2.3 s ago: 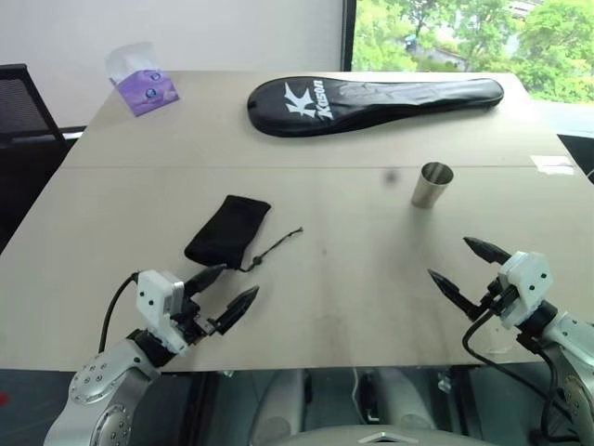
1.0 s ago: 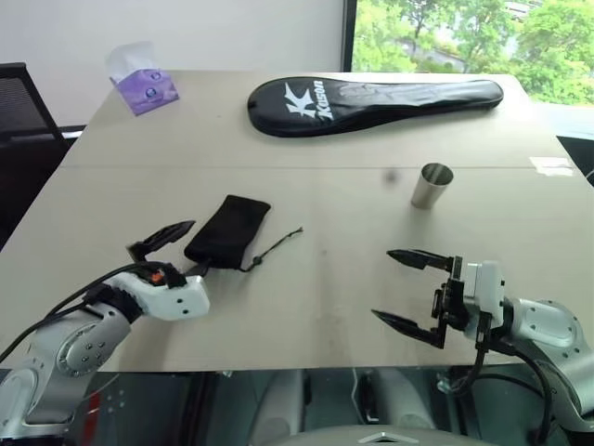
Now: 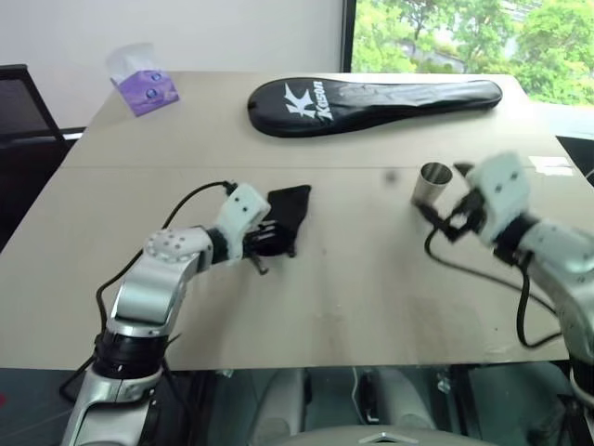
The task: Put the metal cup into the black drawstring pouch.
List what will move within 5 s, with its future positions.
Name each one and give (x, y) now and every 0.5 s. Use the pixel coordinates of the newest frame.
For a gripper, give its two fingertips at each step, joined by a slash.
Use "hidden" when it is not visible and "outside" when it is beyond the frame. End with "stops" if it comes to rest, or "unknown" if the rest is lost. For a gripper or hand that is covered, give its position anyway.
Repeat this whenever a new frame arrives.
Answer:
black drawstring pouch: (279, 220) (288, 220) (285, 222) (284, 218) (310, 207) (328, 201) (324, 199) (322, 190) (320, 179) (314, 170) (312, 168)
metal cup: (431, 185) (433, 186) (436, 187) (420, 202) (392, 227) (363, 229) (349, 222) (343, 211) (339, 199) (329, 187) (325, 184)
left gripper: (291, 232)/(293, 238) (299, 227)/(301, 233) (297, 231)/(299, 236) (300, 226)/(300, 232) (329, 209)/(328, 215) (347, 198)/(346, 205) (347, 202)/(346, 208) (348, 199)/(347, 205) (349, 194)/(348, 200) (354, 190)/(353, 196) (350, 185)/(349, 191)
right gripper: (454, 164)/(416, 203) (455, 159)/(428, 179) (445, 174)/(438, 182) (426, 193)/(424, 200) (402, 220)/(398, 227) (375, 226)/(371, 233) (356, 222)/(353, 227) (350, 212)/(346, 219) (346, 201)/(341, 210) (339, 190)/(334, 198) (334, 187)/(329, 193)

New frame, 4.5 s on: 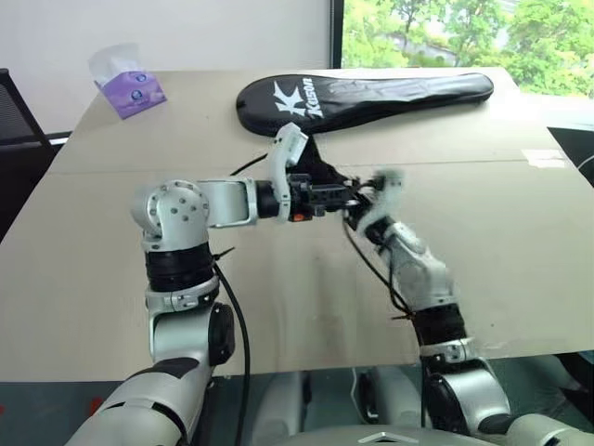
metal cup: (329, 187) (325, 184) (321, 180) (318, 178) (318, 180) (324, 183) (325, 183) (320, 182) (322, 181) (322, 181) (321, 190)
left gripper: (354, 190)/(353, 196) (350, 185)/(349, 191) (346, 180)/(346, 185) (342, 173)/(342, 179) (336, 167)/(337, 172) (335, 161)/(336, 166) (336, 161)/(337, 166) (336, 161)/(336, 167) (342, 175)/(342, 181) (343, 181)/(343, 186) (335, 176)/(335, 182)
right gripper: (339, 190)/(334, 198) (334, 187)/(329, 193) (329, 183)/(325, 189) (323, 180)/(319, 186) (332, 175)/(318, 190) (359, 172)/(332, 196) (347, 183)/(337, 193) (338, 185)/(335, 190) (335, 185)/(332, 189) (330, 184)/(327, 188) (332, 192)/(329, 197)

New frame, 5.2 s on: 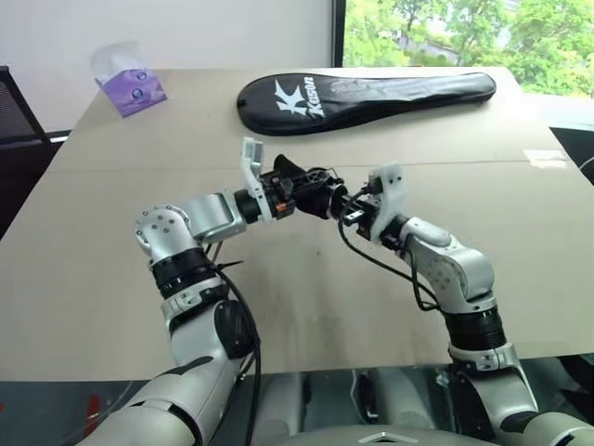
black drawstring pouch: (306, 186) (303, 187) (304, 186) (295, 178) (303, 192) (309, 203) (305, 191) (301, 180) (296, 173) (305, 199) (315, 203)
metal cup: (322, 195) (319, 195) (320, 195) (310, 189) (324, 203) (334, 214) (326, 204) (318, 194) (309, 188) (325, 204) (334, 207)
left gripper: (330, 175)/(331, 180) (328, 176)/(329, 181) (332, 178)/(333, 183) (332, 180)/(333, 186) (326, 183)/(327, 189) (321, 185)/(322, 190) (325, 180)/(327, 185) (330, 174)/(331, 180) (332, 173)/(334, 178) (331, 189)/(333, 193) (343, 190)/(344, 194)
right gripper: (334, 198)/(331, 203) (350, 197)/(329, 208) (332, 201)/(329, 206) (313, 192)/(310, 197) (325, 202)/(322, 208) (336, 212)/(332, 218) (326, 204)/(323, 210) (317, 197)/(314, 202) (307, 190)/(304, 195) (328, 202)/(326, 207) (331, 200)/(329, 205)

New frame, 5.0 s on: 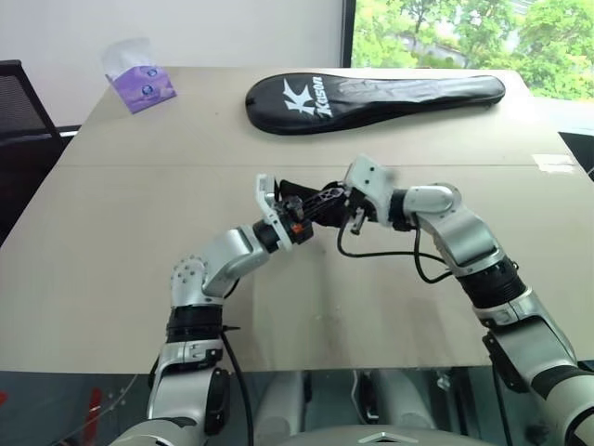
black drawstring pouch: (315, 203) (317, 202) (321, 202) (322, 201) (317, 201) (314, 196) (308, 178) (309, 181) (303, 168) (292, 144) (279, 125)
metal cup: (334, 207) (338, 208) (343, 208) (343, 209) (334, 208) (333, 198) (321, 190) (320, 190) hidden hidden hidden
left gripper: (343, 190)/(344, 194) (342, 188)/(344, 193) (343, 185)/(344, 190) (344, 184)/(346, 189) (342, 186)/(343, 190) (343, 189)/(343, 193) (343, 177)/(343, 182) (341, 186)/(342, 191) (334, 174)/(335, 180) (330, 156)/(331, 162) (324, 140)/(326, 146)
right gripper: (331, 200)/(329, 205) (357, 201)/(350, 212) (390, 201)/(378, 220) (365, 203)/(353, 220) (345, 203)/(339, 217) (344, 205)/(342, 211) (317, 201)/(315, 206) (321, 205)/(318, 210) (313, 192)/(310, 196) (301, 170)/(299, 175) (291, 153)/(288, 158)

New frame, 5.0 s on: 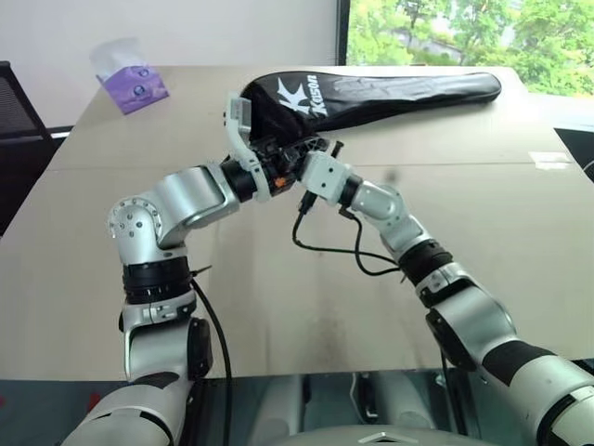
black drawstring pouch: (279, 125) (291, 165) (307, 191) (306, 191) (294, 187) (292, 190) (292, 191) (296, 197) (344, 192) (367, 183) (368, 173)
metal cup: hidden (303, 178) (316, 196) (316, 195) (303, 191) (301, 196) (301, 198) (305, 204) (349, 196) hidden hidden
left gripper: (324, 140)/(326, 146) (327, 162)/(328, 167) (330, 174)/(331, 180) (322, 169)/(323, 175) (306, 164)/(307, 171) (303, 168)/(304, 174) (303, 170)/(304, 176) (307, 179)/(308, 185) (329, 172)/(324, 180) (363, 140)/(361, 151) (401, 100)/(408, 111)
right gripper: (291, 153)/(288, 158) (303, 190)/(300, 196) (333, 206)/(326, 218) (372, 192)/(356, 217) (372, 181)/(351, 205) (353, 172)/(333, 195) (344, 167)/(325, 190) (346, 171)/(341, 178) (375, 107)/(373, 113) (386, 82)/(384, 89) (393, 75)/(392, 84)

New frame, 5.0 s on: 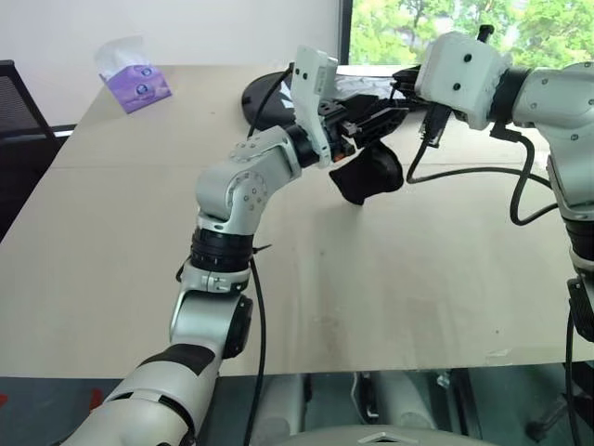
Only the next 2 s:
black drawstring pouch: (368, 173) (368, 176) (355, 187) (341, 193) (326, 208)
left gripper: (401, 100)/(408, 111) (404, 105)/(407, 110) (376, 148)/(379, 151) (325, 169)/(341, 182) (268, 192)/(295, 211)
right gripper: (393, 75)/(392, 84) (389, 83)/(388, 91) (451, 10)/(448, 17) (465, 126)/(443, 145) (471, 219)/(432, 248)

